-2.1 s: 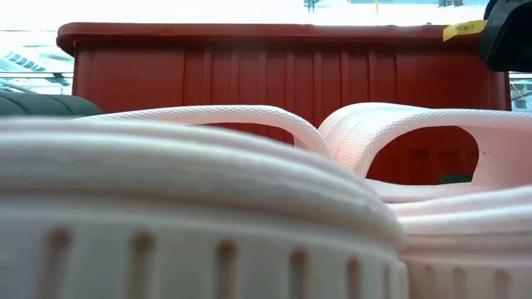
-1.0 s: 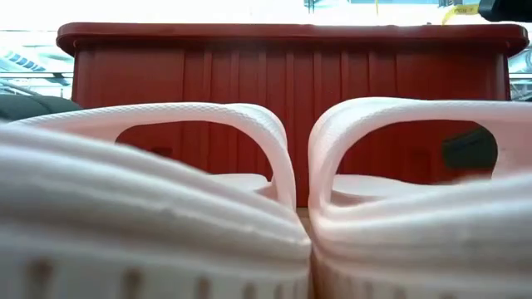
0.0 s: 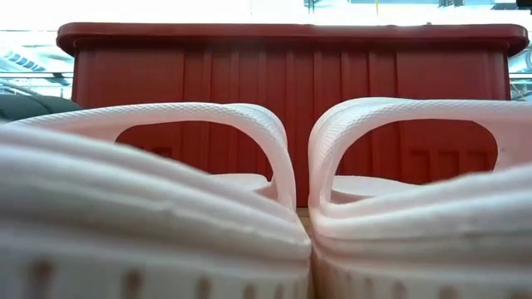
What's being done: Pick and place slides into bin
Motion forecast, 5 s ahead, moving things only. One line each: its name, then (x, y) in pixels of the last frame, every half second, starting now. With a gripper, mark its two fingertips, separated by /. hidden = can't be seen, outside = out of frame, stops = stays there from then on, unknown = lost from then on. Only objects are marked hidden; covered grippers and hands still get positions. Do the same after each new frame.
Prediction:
right gripper: outside outside outside outside outside outside outside (303, 96)/(312, 91) (303, 113)/(312, 109) (301, 120)/(309, 116) (298, 119)/(308, 115)

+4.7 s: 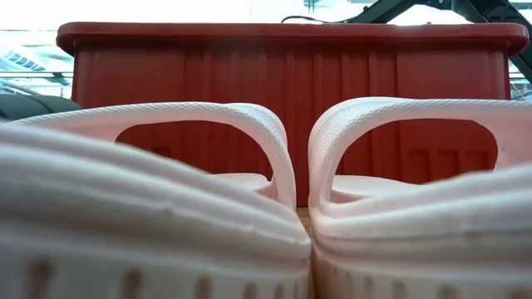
right gripper: (299, 120)/(308, 116) (298, 119)/(308, 115) (293, 120)/(314, 107) (293, 113)/(318, 96) (294, 77)/(320, 59) outside outside outside outside outside outside

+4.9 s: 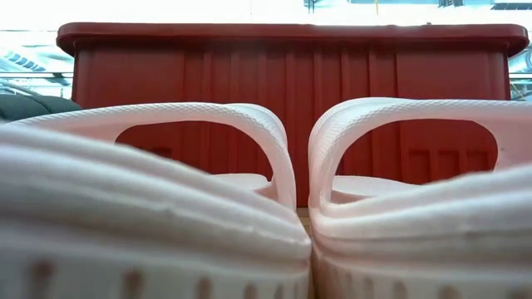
right gripper: outside outside (424, 18)/(490, 0) (347, 27)/(407, 0) (384, 87)/(442, 39) (409, 136)/(476, 71) (409, 150)/(494, 82) (409, 163)/(512, 93) outside outside outside

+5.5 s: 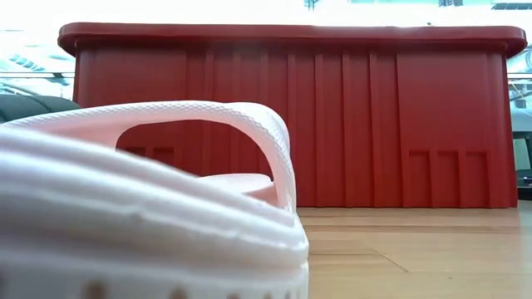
pink slide sandal: hidden (322, 0) (278, 27) (249, 46) (233, 50) hidden hidden hidden hidden hidden hidden
red plastic bin: (293, 115) (293, 115) (293, 115) (293, 115) (293, 115) (293, 115) (293, 115) (301, 115) stops
right gripper: outside outside (281, 17)/(283, 10) (258, 35)/(259, 28) (243, 43)/(245, 37) (260, 63)/(263, 58) (277, 83)/(280, 79) (290, 98)/(294, 94) (274, 100)/(278, 96) (259, 92)/(263, 88) (246, 80)/(250, 76)

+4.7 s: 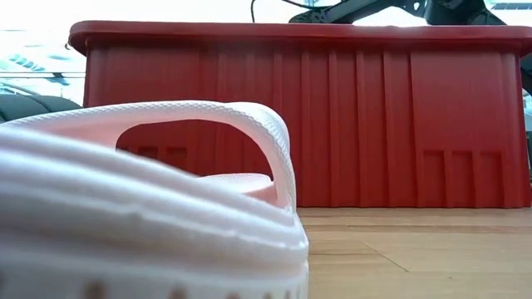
right gripper: (254, 87)/(258, 83) (241, 75)/(245, 71) (250, 90)/(254, 85) (262, 104)/(266, 100) (264, 104)/(269, 100) (268, 106)/(272, 102) (266, 105)/(273, 100) (260, 102)/(271, 91) (258, 96)/(270, 81) (258, 85)/(270, 68) (258, 76)/(270, 57)

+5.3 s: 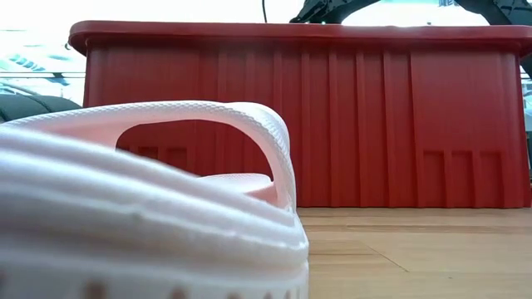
right gripper: (258, 75)/(270, 56) (268, 53)/(280, 35) outside outside outside outside outside outside outside outside outside
left gripper: outside outside outside outside outside outside outside (216, 45)/(241, 33) (228, 52)/(245, 42) (200, 67)/(221, 78) (71, 85)/(137, 153)

